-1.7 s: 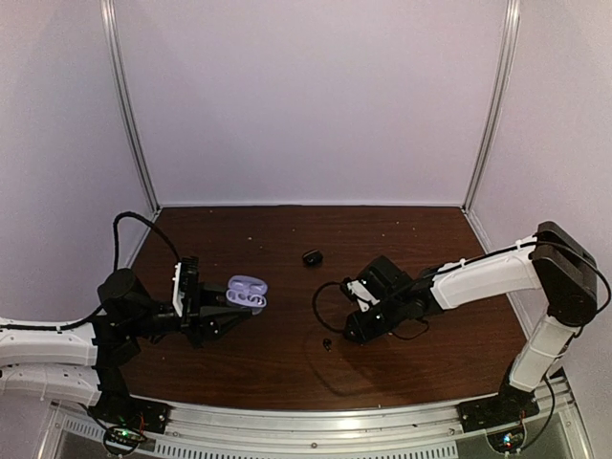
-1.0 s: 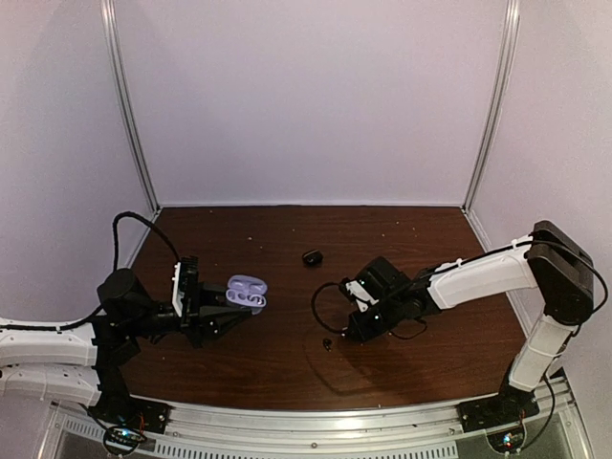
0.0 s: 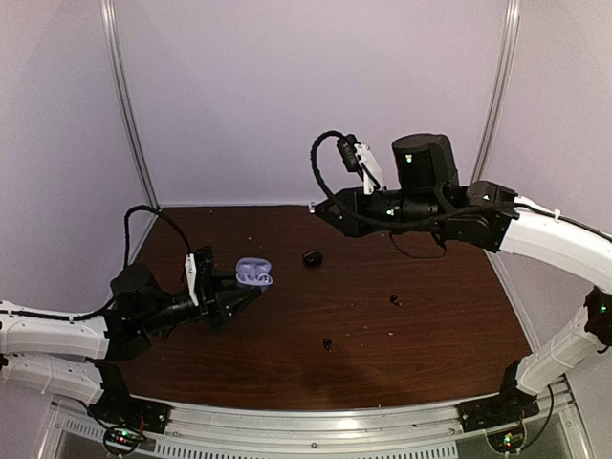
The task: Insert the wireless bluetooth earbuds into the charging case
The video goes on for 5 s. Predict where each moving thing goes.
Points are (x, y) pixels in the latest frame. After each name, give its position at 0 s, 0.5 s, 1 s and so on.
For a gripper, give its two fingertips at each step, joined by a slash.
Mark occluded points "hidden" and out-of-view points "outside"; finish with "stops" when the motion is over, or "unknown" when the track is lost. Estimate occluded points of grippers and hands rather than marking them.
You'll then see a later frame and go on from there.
lavender charging case: (253, 274) (247, 261) (214, 253) (217, 259) (219, 262) (221, 263) (221, 263) (223, 264) (220, 262) stops
lavender clip earbud: (312, 207) (280, 234) (341, 323) (355, 317) (361, 315) (361, 315) (331, 318) (312, 321) stops
left gripper: (261, 291)/(252, 276) (257, 277)/(247, 264) (227, 269)/(215, 258) (229, 275)/(218, 264) (231, 278)/(220, 267) (232, 279)/(222, 268) (233, 279)/(222, 268) (234, 279)/(224, 269) (231, 277)/(221, 266) stops
right gripper: (313, 210)/(314, 205) (282, 237)/(283, 231) (339, 285)/(341, 279) (346, 300)/(347, 293) (361, 306)/(362, 300) (368, 313)/(369, 307) (333, 320)/(334, 314) (308, 297)/(309, 291) (305, 310)/(306, 305) (319, 330)/(320, 324) (313, 332)/(316, 325)

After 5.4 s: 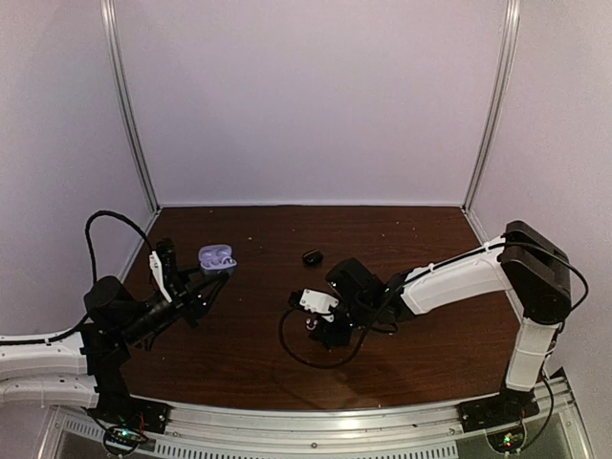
lavender charging case: (217, 259) (216, 259) (217, 259) (216, 258) (214, 257) (214, 257) (214, 257) (215, 257) (217, 259) (229, 271) (252, 292)
lavender clip earbud: (311, 323) (306, 323) hidden hidden (308, 325) (308, 325) (307, 325) (307, 325) (314, 326) (318, 303) (300, 282)
left gripper: (229, 275)/(218, 264) (229, 274)/(217, 264) (229, 275)/(218, 264) (228, 274)/(217, 263) (226, 272)/(215, 261) (226, 272)/(215, 261) (227, 273)/(215, 262) (228, 273)/(216, 262) (228, 274)/(218, 264) (239, 286)/(230, 274) (258, 309)/(250, 293)
right gripper: (310, 337)/(315, 324) (304, 333)/(307, 320) (295, 328)/(301, 316) (296, 328)/(302, 318) (301, 332)/(306, 321) (303, 333)/(307, 322) (303, 333)/(307, 322) (304, 333)/(307, 322) (311, 334)/(314, 323) (314, 311)/(318, 300) (297, 291)/(301, 280)

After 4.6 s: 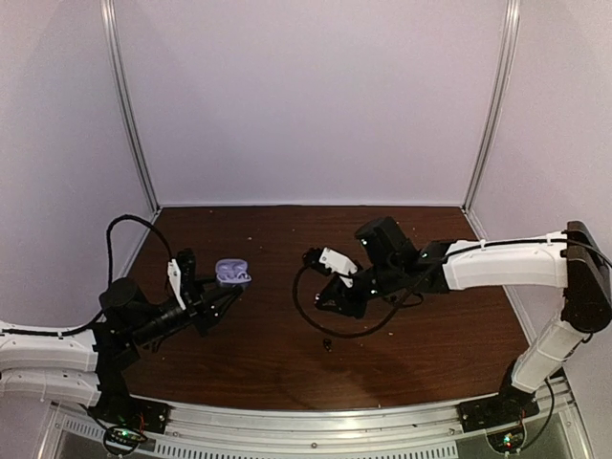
lavender charging case: (232, 273) (257, 297) (260, 297) (261, 298) (258, 292) (244, 281) (241, 278) (242, 281) stops
lavender clip earbud: (318, 297) (296, 278) (273, 295) (259, 298) (322, 366) (333, 372) (335, 371) hidden hidden (333, 360) (322, 325)
left gripper: (242, 289)/(232, 276) (262, 314)/(255, 297) (263, 316)/(258, 297) (264, 317)/(259, 298) (261, 311)/(256, 293) (251, 299)/(244, 284) (249, 295)/(240, 281) (250, 297)/(241, 283) stops
right gripper: (315, 305)/(318, 295) (293, 287)/(297, 276) (272, 305)/(275, 291) (256, 307)/(260, 293) (256, 305)/(260, 288) (312, 343)/(318, 321) (345, 378)/(350, 356) (336, 379)/(340, 359) (328, 377)/(332, 364) (330, 370)/(332, 359) (320, 332)/(322, 321)

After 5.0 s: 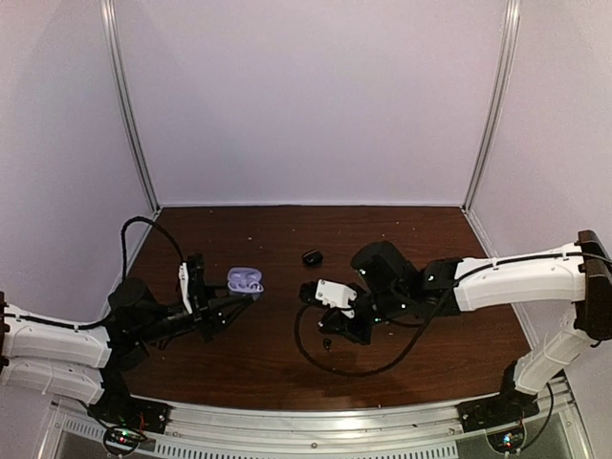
lavender charging case: (245, 283) (259, 290) (253, 274) (224, 268) (223, 270) (224, 271) (225, 274) (229, 278) (243, 291) (262, 299) (269, 301)
lavender clip earbud: (321, 324) (296, 298) (284, 361) (284, 362) (283, 363) (280, 365) (279, 363) (281, 356) (286, 320) (277, 299) (266, 295)
left gripper: (253, 299)/(244, 285) (266, 305)/(257, 291) (260, 289)/(252, 276) (235, 283)/(224, 271) (234, 284)/(223, 274) (234, 286)/(224, 275) (235, 288)/(225, 278) (238, 293)/(228, 281) (251, 305)/(241, 293) (266, 315)/(259, 299) (273, 318)/(266, 301)
right gripper: (319, 331)/(321, 320) (298, 279)/(302, 268) (296, 291)/(300, 278) (295, 352)/(299, 334) (286, 372)/(289, 356) (279, 372)/(281, 359) (276, 370)/(278, 359) (279, 363)/(280, 352) (283, 328)/(285, 317) (275, 306)/(277, 295) (265, 301)/(268, 291)

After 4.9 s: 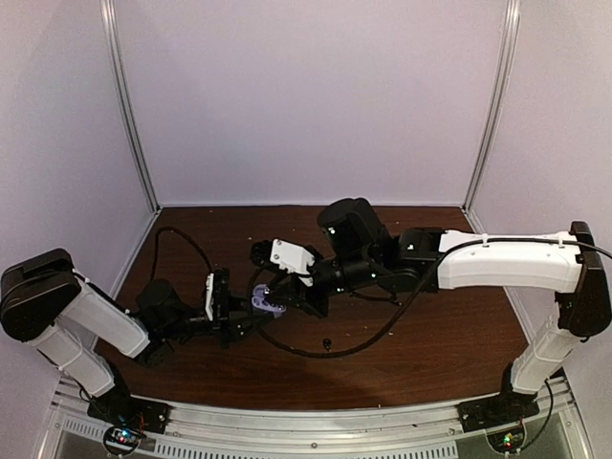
lavender charging case: (269, 300) (269, 302) (268, 301) (266, 298) (265, 296) (262, 293) stops
lavender clip earbud: (268, 294) (261, 299) (257, 301) (257, 299) (256, 298) hidden hidden hidden hidden hidden hidden
left gripper: (273, 317)/(266, 300) (273, 319)/(266, 302) (272, 318)/(265, 301) (270, 316)/(263, 298) (270, 314)/(262, 296) (267, 310)/(260, 293) stops
right gripper: (266, 300)/(269, 290) (260, 306)/(263, 294) (256, 310)/(261, 296) (256, 309)/(260, 292) (256, 298)/(261, 274) (264, 308)/(267, 284) (261, 309)/(264, 285) stops

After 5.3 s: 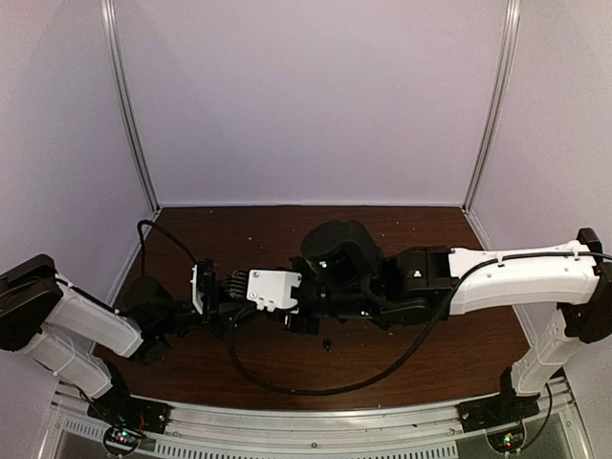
lavender charging case: (259, 290) (258, 290) (258, 290) (258, 290) (259, 290) (260, 289) (259, 289) (257, 288) (259, 289) (256, 279) (244, 272)
left gripper: (264, 307)/(257, 290) (263, 307)/(256, 290) (263, 307)/(256, 290) (263, 307)/(256, 290) (264, 307)/(257, 290) (265, 306)/(258, 289) (264, 306)/(257, 289) (262, 305)/(255, 288) (264, 305)/(257, 289) (263, 294)/(254, 280) (252, 286)/(243, 274)
right gripper: (258, 311)/(262, 287) (259, 311)/(263, 287) (256, 312)/(260, 289) (253, 314)/(257, 290) (251, 314)/(255, 290) (251, 314)/(255, 290) (251, 315)/(255, 291) (256, 311)/(260, 287) (273, 299)/(278, 275) (303, 285)/(313, 261) (313, 323)/(323, 302)

